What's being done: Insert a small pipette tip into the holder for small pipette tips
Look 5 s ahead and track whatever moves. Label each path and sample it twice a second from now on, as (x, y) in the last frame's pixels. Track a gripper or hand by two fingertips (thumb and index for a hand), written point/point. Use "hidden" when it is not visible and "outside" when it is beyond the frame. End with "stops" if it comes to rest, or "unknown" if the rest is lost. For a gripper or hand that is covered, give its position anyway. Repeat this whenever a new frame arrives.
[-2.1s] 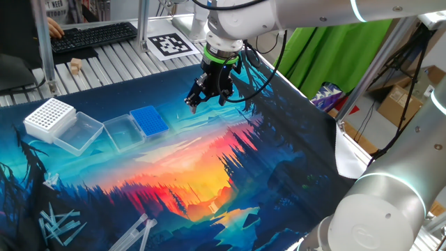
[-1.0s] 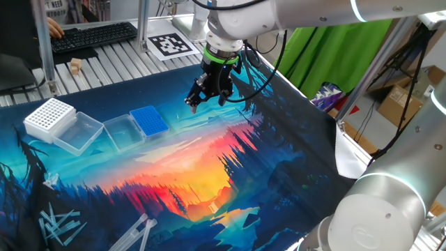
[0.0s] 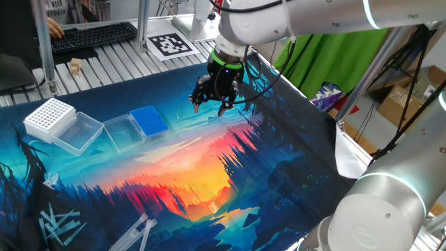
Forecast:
gripper: (195, 112)/(217, 115) (201, 114)/(210, 116) (204, 112)/(204, 112) (200, 108)/(200, 108) (196, 104)/(196, 104) (194, 100)/(194, 100) (191, 95)/(191, 95) (189, 90)/(189, 90) stops

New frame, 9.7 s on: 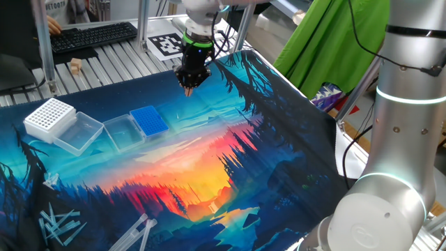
gripper: (186, 95)/(186, 95) (185, 98)/(185, 98) (182, 101)/(182, 101) (178, 103)/(178, 103) (178, 103)/(178, 103) (179, 103)/(179, 103) (176, 104)/(181, 104) stops

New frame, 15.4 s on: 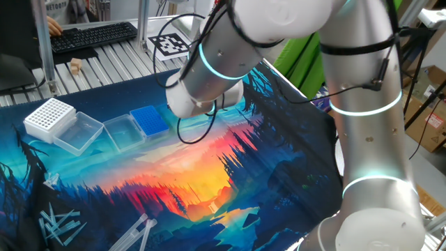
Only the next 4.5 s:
small clear pipette tip: hidden hidden hidden (176, 115) (174, 115) (171, 117) (169, 119) (166, 122) stops
hand on the left: outside outside outside outside (49, 168)/(58, 178) (53, 164)/(64, 172) (28, 142)/(43, 152) outside outside outside
gripper: (177, 114)/(178, 114) (179, 113)/(179, 113) (177, 113)/(177, 113) (175, 112)/(175, 112) (172, 113)/(173, 113) (169, 115)/(170, 115) (167, 118)/(168, 118) (164, 121)/(165, 122) stops

